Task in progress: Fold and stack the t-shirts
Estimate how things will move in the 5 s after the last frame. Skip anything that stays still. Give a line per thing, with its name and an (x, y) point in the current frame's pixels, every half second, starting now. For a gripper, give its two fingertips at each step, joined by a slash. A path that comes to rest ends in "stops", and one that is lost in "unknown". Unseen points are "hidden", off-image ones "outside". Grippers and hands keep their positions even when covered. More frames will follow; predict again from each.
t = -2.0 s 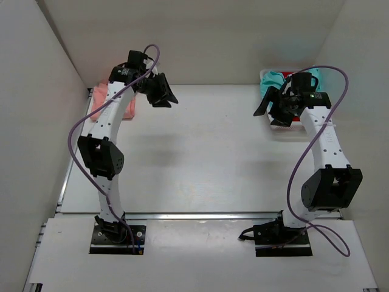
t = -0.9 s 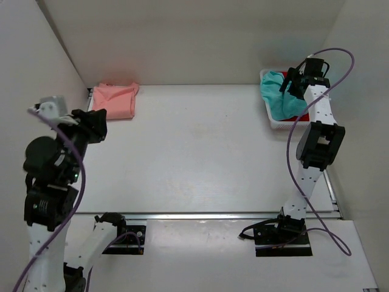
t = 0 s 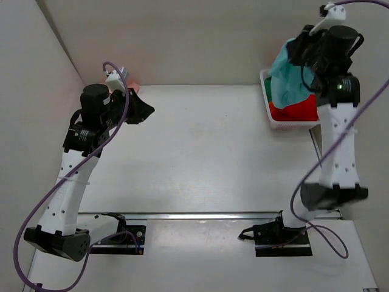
teal t-shirt: (293, 79) (222, 129) (218, 159) (218, 160) (218, 160) (217, 156) (216, 156) (206, 110) (195, 76) (158, 74) (166, 125)
robot's left gripper: (153, 107)/(153, 107) (137, 107)/(137, 107) (152, 131)/(158, 131) (164, 184)/(172, 182) (175, 178)/(183, 175) (181, 157)/(181, 157) (181, 154)/(181, 154) (169, 52)/(169, 52) (149, 34)/(149, 34) (91, 10)/(91, 10) (148, 23)/(148, 23)
robot's right gripper: (287, 45)/(289, 45) (249, 65)/(251, 65) (214, 91)/(228, 95) (243, 139)/(259, 142) (255, 173)/(275, 178) (261, 190)/(263, 191) (247, 194)/(256, 196) (259, 89)/(261, 90) (261, 68)/(263, 68) (236, 75)/(238, 74) (209, 128)/(210, 127)

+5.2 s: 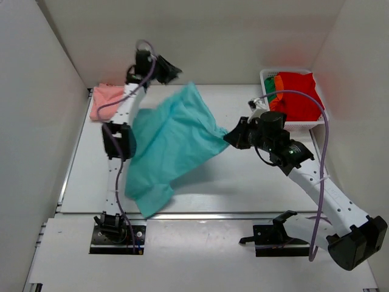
teal t-shirt: (170, 145) (199, 160) (199, 160) (199, 160) (199, 160) (199, 160) (200, 160) (204, 139) (200, 108) (196, 113) (197, 139)
robot's left gripper: (178, 75)/(180, 70) (173, 97)/(177, 93) (160, 181)/(168, 178) (161, 208)/(171, 204) (167, 214)/(176, 211) (162, 217)/(175, 214) (168, 215)/(172, 214) (177, 154)/(177, 154) (133, 39)/(133, 39) (144, 137)/(144, 137) (155, 172)/(155, 172)
robot's right gripper: (224, 137)/(225, 137) (241, 156)/(243, 157) (243, 158)/(244, 158) (244, 158)/(245, 158) (245, 160)/(247, 160) (247, 159)/(248, 159) (247, 159)/(248, 160) (250, 141)/(252, 141) (263, 51)/(264, 51) (254, 135)/(257, 140) (251, 158)/(261, 163)

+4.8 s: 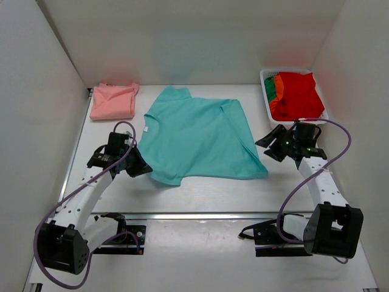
teal t-shirt: (197, 137) (196, 141) (196, 141) (196, 141) (194, 133) (195, 95) (250, 107) (250, 128) (246, 139) (254, 146) (258, 148)
robot's left gripper: (151, 169)/(151, 169) (156, 174)/(156, 174) (156, 174)/(156, 174) (155, 174)/(155, 174) (154, 171)/(154, 171) (120, 51)/(120, 51) outside (187, 103)/(190, 100) (217, 117)/(219, 116) (207, 131)/(209, 129) (219, 133)/(225, 131)
robot's right gripper: (256, 143)/(264, 151) (258, 167)/(270, 169) (262, 177)/(272, 183) (257, 174)/(263, 182) (265, 173)/(266, 175) (262, 51)/(263, 52) (280, 49)/(281, 50) (224, 118)/(225, 119) (266, 135)/(267, 136) (308, 149)/(309, 151) (308, 150)/(309, 152)

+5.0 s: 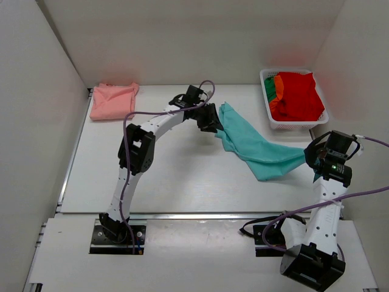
teal t-shirt: (258, 148) (258, 148) (259, 149) (237, 132) (195, 85) (195, 110) (200, 112) (194, 114) (189, 127) (190, 139) (190, 147)
robot's left gripper: (217, 132)/(223, 130) (220, 146)/(227, 144) (229, 140)/(229, 140) (192, 101)/(192, 101) (124, 15)/(124, 15) (147, 35)/(147, 35) (140, 46)/(140, 46) (144, 56)/(144, 56) (152, 166)/(155, 164) (147, 179)/(152, 174) (139, 208)/(147, 202)
robot's right gripper: (308, 150)/(309, 152) (307, 148)/(308, 150) (304, 146)/(305, 148) (291, 129)/(292, 131) (294, 65)/(296, 66) (273, 63)/(274, 63) (254, 49)/(255, 50) (261, 68)/(262, 68) (250, 154)/(250, 155) (256, 163)/(257, 165) (257, 165)/(258, 166)

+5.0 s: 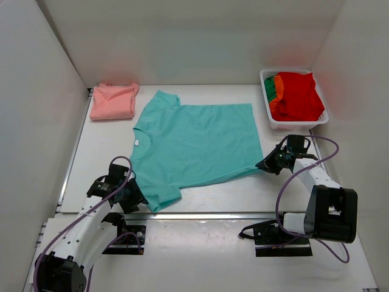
teal t-shirt: (190, 147) (190, 147) (193, 141) (194, 135) (194, 132) (194, 132) (194, 132) (194, 132) (194, 132) (195, 132) (196, 135)
robot's left gripper: (139, 208)/(147, 202) (145, 204)/(148, 202) (146, 170)/(146, 170) (142, 147)/(142, 147) (143, 144)/(143, 144) (133, 132)/(136, 128) (144, 150)/(147, 147) (145, 155)/(148, 152) (145, 160)/(148, 157) stops
robot's right gripper: (257, 165)/(258, 166) (256, 165)/(257, 166) (259, 163)/(260, 164) (260, 145)/(261, 146) (258, 140)/(259, 141) (258, 123)/(262, 129) (249, 135)/(255, 139) (258, 141)/(265, 143) (259, 152)/(264, 153) (261, 151)/(262, 152) (263, 163)/(266, 164)

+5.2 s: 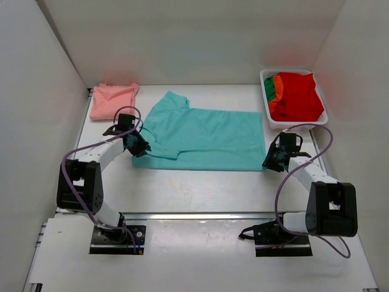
teal t-shirt: (197, 137) (197, 137) (197, 137) (197, 138) (198, 140) (196, 145) (191, 154) (190, 158) stops
robot's left gripper: (147, 152)/(150, 150) (155, 132)/(155, 131) (158, 132)/(158, 132) (157, 134)/(157, 134) (156, 135)/(156, 135) (154, 140)/(154, 140) (148, 158)/(150, 157) (151, 106)/(151, 106) (145, 112)/(149, 109) (143, 122)/(150, 118) (148, 123)/(148, 123)
robot's right gripper: (263, 164)/(268, 166) (262, 154)/(266, 156) (259, 156)/(262, 158) (261, 160)/(262, 161) (265, 169)/(267, 170) (265, 175)/(267, 176) (260, 183)/(261, 184) (260, 157)/(263, 158) (255, 143)/(258, 144) (253, 133)/(258, 135) (249, 132)/(257, 136)

